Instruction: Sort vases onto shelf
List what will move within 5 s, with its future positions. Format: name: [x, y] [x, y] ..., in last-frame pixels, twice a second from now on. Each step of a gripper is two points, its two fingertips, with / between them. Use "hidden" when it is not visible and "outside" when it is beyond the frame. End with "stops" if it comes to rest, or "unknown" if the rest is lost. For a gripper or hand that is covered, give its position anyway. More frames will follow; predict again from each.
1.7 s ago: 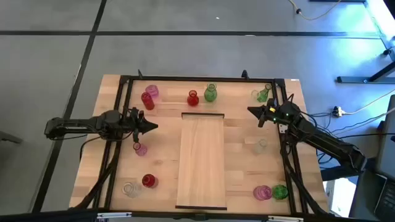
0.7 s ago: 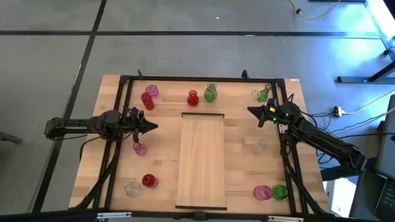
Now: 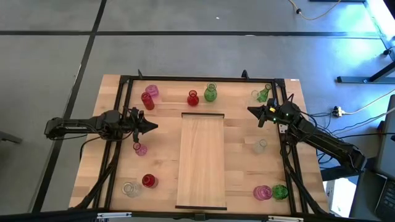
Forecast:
robot's left gripper: [158, 127]/[158, 127] [158, 127]/[158, 127] [158, 119]/[158, 119] [157, 116]/[157, 116] [104, 82]/[104, 82] [136, 81]/[136, 81] [136, 85]/[143, 90] [140, 88]/[148, 92] [141, 91]/[149, 96] [139, 97]/[148, 101] [143, 95]/[151, 99]
robot's right gripper: [247, 108]/[247, 108] [248, 107]/[248, 107] [250, 101]/[250, 101] [256, 93]/[256, 93] [305, 65]/[305, 65] [255, 50]/[255, 50] [250, 53]/[250, 53] [249, 55]/[249, 55] stops

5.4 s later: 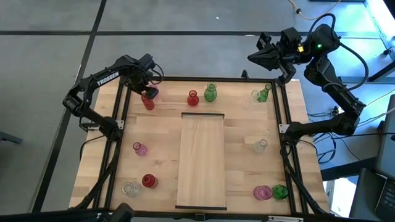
tall red glass vase: [147, 101] [147, 101] [147, 101] [155, 103] [167, 107] [178, 110] [189, 118] [192, 120] stops
robot's left gripper: [142, 95]/[151, 99] [143, 96]/[149, 98] [144, 95]/[148, 98] [143, 103]/[147, 105] [152, 99]/[156, 101] [170, 103]/[172, 107] [186, 112]/[187, 117] [188, 114]/[190, 119] [190, 115]/[192, 121] [189, 115]/[191, 122] [187, 111]/[190, 119]
robot's right gripper: [250, 57]/[250, 57] [250, 57]/[250, 57] [248, 58]/[248, 58] [246, 58]/[246, 58] [243, 58]/[243, 58] [241, 57]/[241, 57] [244, 61]/[244, 61] [247, 64]/[247, 64] stops

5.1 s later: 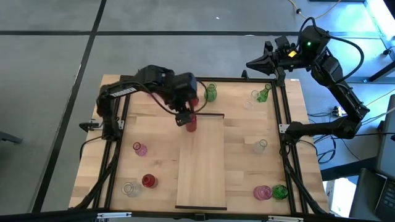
robot's left gripper: [185, 109]/[189, 117] [167, 108]/[168, 113] [158, 105]/[158, 106] [154, 101]/[154, 101] [154, 99]/[154, 99] [157, 97]/[157, 97] [158, 96]/[158, 97] [158, 97]/[158, 98] [161, 96]/[161, 97] [165, 100]/[165, 100] [166, 101]/[166, 101]
robot's right gripper: [247, 65]/[247, 65] [247, 67]/[247, 67] [237, 75]/[237, 75] [208, 78]/[209, 74] [215, 74]/[219, 69] [214, 81]/[217, 77] [213, 86]/[217, 84] [212, 86]/[217, 84] [217, 75]/[221, 73] [211, 84]/[216, 82] [213, 85]/[216, 84]

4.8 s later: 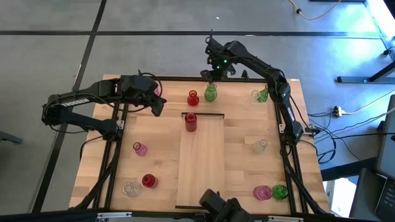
robot's left gripper: [166, 101]/[166, 101] [171, 95]/[172, 95] [186, 76]/[186, 76] [191, 80]/[191, 80] [191, 79]/[191, 79] [192, 81]/[192, 81] [193, 78]/[193, 78] [195, 84]/[195, 84] stops
robot's right gripper: [210, 83]/[215, 82] [213, 83]/[216, 82] [220, 75]/[222, 73] [222, 85]/[224, 84] [220, 81]/[222, 81] [216, 80]/[217, 81] [214, 84]/[216, 84] [211, 88]/[214, 88] [207, 91]/[210, 91] [208, 92]/[209, 92] [213, 91]/[213, 91]

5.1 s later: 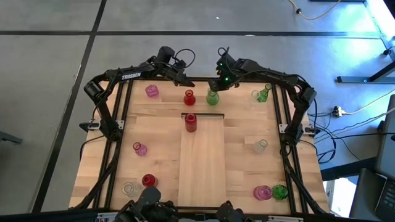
round green glass vase: [212, 96] [214, 94] [216, 91] [219, 90] [217, 119] [212, 138] [209, 140] [206, 141] stops
robot's left gripper: [194, 86]/[194, 86] [182, 78]/[182, 78] [170, 81]/[170, 81] [165, 86]/[165, 86] [165, 86]/[165, 86] [167, 89]/[167, 89] stops
robot's right gripper: [214, 90]/[214, 90] [216, 77]/[216, 77] [219, 82]/[219, 82] [225, 85]/[225, 85] [223, 112]/[223, 112] [213, 134]/[213, 134] [207, 134]/[207, 134] [206, 135]/[206, 135] [206, 136]/[206, 136] [206, 138]/[207, 136] [204, 134]/[206, 132]

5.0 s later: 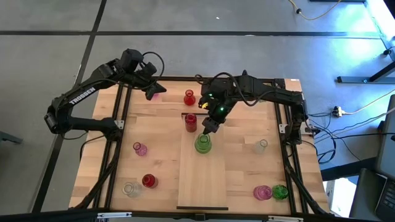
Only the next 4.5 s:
robot's left gripper: [166, 91]/[166, 91] [177, 90]/[177, 90] [179, 83]/[182, 85] [180, 84]/[183, 85] [182, 94]/[186, 95] [185, 94]/[189, 94] [185, 95]/[189, 95] [188, 99]/[190, 98] [188, 98]/[189, 98] [185, 96]/[185, 97]
robot's right gripper: [204, 134]/[206, 132] [211, 116]/[213, 114] [227, 102]/[229, 100] [231, 103]/[233, 101] [230, 101]/[232, 99] [229, 101]/[232, 98] [227, 99]/[229, 97] [227, 101]/[229, 99] [226, 104]/[228, 102] [225, 100]/[227, 97]

